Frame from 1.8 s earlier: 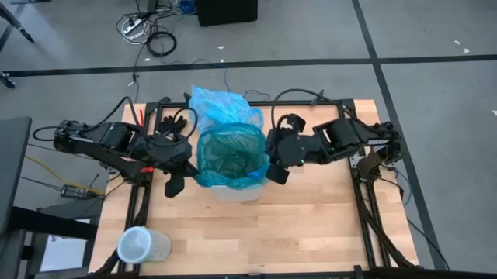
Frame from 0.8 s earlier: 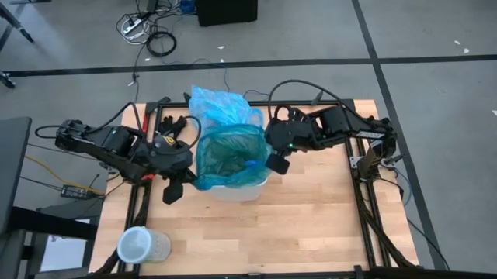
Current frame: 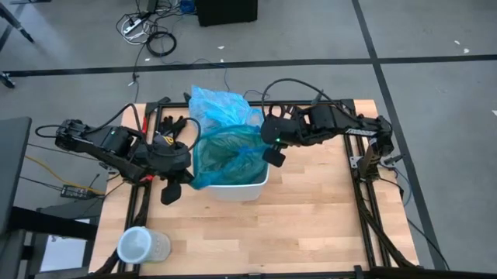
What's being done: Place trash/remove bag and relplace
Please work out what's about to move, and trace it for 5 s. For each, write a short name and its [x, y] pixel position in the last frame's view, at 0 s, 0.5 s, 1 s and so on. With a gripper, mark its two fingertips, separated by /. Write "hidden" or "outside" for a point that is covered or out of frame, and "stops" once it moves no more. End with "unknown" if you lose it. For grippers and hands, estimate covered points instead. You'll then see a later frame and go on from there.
robot's left gripper: [196, 181]/[196, 182] [194, 181]/[194, 181] [196, 181]/[196, 181] [193, 181]/[193, 181] [199, 197]/[199, 198] [200, 195]/[200, 195] [200, 194]/[200, 194] [203, 186]/[203, 187] stops
robot's right gripper: [270, 135]/[270, 135] [271, 132]/[271, 132] [271, 141]/[271, 141] [268, 145]/[268, 144] [267, 146]/[267, 146] [264, 148]/[267, 142] [267, 127]/[270, 120] [253, 146]/[253, 138] [250, 157]/[249, 149] [250, 156]/[250, 156] [261, 170]/[261, 170]

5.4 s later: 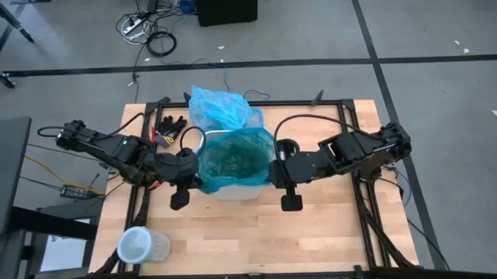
teal trash bag: [235, 160] [237, 161] [240, 160] [242, 159] [243, 158] [243, 158] [242, 158] [241, 157] [243, 157] stops
robot's left gripper: [205, 186]/[205, 186] [205, 186]/[205, 186] [206, 186]/[206, 187] [208, 181]/[208, 182] [209, 178]/[209, 179] [209, 176]/[209, 176] [209, 175]/[209, 176] [208, 174]/[208, 175] [210, 176]/[211, 177] stops
robot's right gripper: [265, 180]/[265, 180] [266, 184]/[266, 184] [269, 179]/[269, 179] [273, 193]/[272, 182] [282, 143]/[285, 131] [267, 138]/[269, 128] [270, 137]/[271, 134] [269, 141]/[269, 140] [276, 126]/[276, 123] [276, 155]/[276, 155] [279, 171]/[279, 171]

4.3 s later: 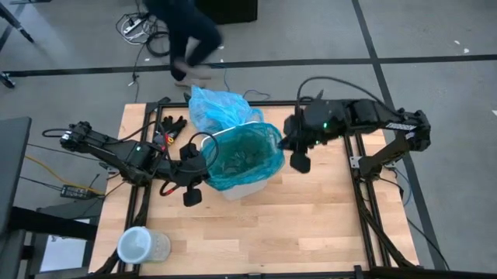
teal trash bag: [244, 157] [245, 157] [246, 157] [248, 157] [247, 157] [248, 155] [248, 153] [250, 153] [251, 153] stops
white plastic bin: [240, 161] [241, 161] [242, 162] [243, 162] [244, 163] [245, 161] [245, 160] [247, 160] [249, 160] stops
robot's left gripper: [211, 176]/[211, 177] [213, 176]/[213, 177] [213, 176]/[213, 177] [213, 176]/[213, 177] [215, 177]/[215, 177] [214, 172]/[215, 176] [215, 169]/[216, 173] [216, 164]/[217, 169] stops
robot's right gripper: [277, 145]/[277, 143] [279, 166]/[279, 166] [280, 168]/[280, 168] [289, 162]/[289, 162] [270, 164]/[270, 164] [272, 170]/[272, 165] [267, 172]/[267, 166] [259, 174]/[259, 169] [246, 175]/[246, 169] [233, 187]/[233, 181] [233, 192]/[233, 187]

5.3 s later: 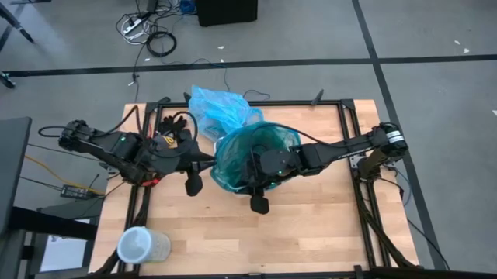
robot's left gripper: [216, 159]/[217, 163] [220, 148]/[222, 152] [209, 138]/[210, 141] [206, 135]/[207, 138] [217, 145]/[218, 148] [212, 139]/[213, 141] [220, 144]/[221, 147] [219, 145]/[221, 148] [220, 146]/[221, 149] [220, 147]/[221, 150] [220, 152]/[221, 155]
robot's right gripper: [234, 193]/[234, 188] [235, 194]/[235, 189] [235, 193]/[235, 189] [235, 192]/[235, 188] [235, 191]/[235, 187] [235, 192]/[235, 188] [235, 193]/[235, 189] [250, 181]/[249, 177] [270, 168]/[270, 166] [293, 148]/[293, 148] [295, 147]/[295, 147]

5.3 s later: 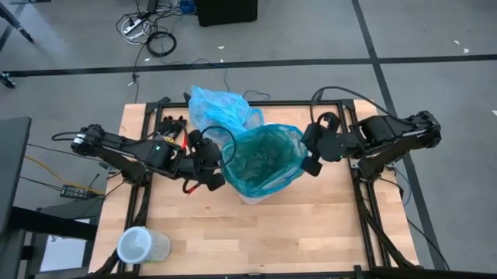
teal trash bag: [263, 160] [266, 160] [263, 162] [268, 167] [272, 171] [274, 173] [275, 175] [277, 175] stops
white plastic bin: [262, 164] [263, 164] [262, 166] [268, 169] [272, 172] [274, 173] [275, 175] [276, 176] stops
robot's left gripper: [222, 153]/[223, 156] [226, 158]/[228, 160] [227, 158]/[228, 161] [232, 163]/[233, 166] [236, 165]/[237, 168] [236, 160]/[237, 163] [236, 160]/[238, 163] [237, 160]/[238, 163] [239, 163]/[240, 166] stops
robot's right gripper: [299, 141]/[299, 141] [307, 139]/[307, 139] [297, 150]/[297, 150] [296, 150]/[296, 150] [301, 152]/[303, 148] [306, 158]/[307, 153] [310, 156]/[311, 152] [319, 161]/[321, 157] [317, 162]/[319, 158] [315, 167]/[317, 163] [321, 168]/[323, 163]

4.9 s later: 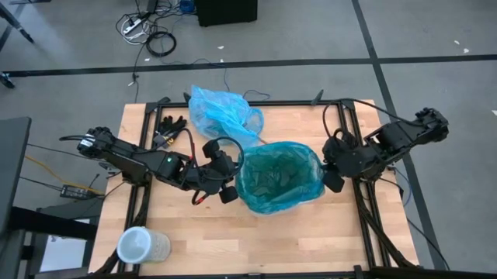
robot's left gripper: [241, 164]/[242, 167] [240, 163]/[242, 166] [240, 163]/[242, 166] [240, 163]/[242, 166] [241, 163]/[242, 165] [243, 165]/[244, 167] [245, 167]/[246, 169] [247, 168]/[248, 171] [247, 170]/[248, 173] stops
robot's right gripper: [321, 167]/[323, 163] [327, 167]/[329, 162] [319, 185]/[318, 178] [322, 198]/[321, 190] [319, 203]/[318, 199] [317, 192]/[317, 190] [314, 190]/[314, 188] [312, 186]/[312, 185] [310, 185]/[311, 183] [311, 183]/[312, 182] [315, 184]/[317, 179]

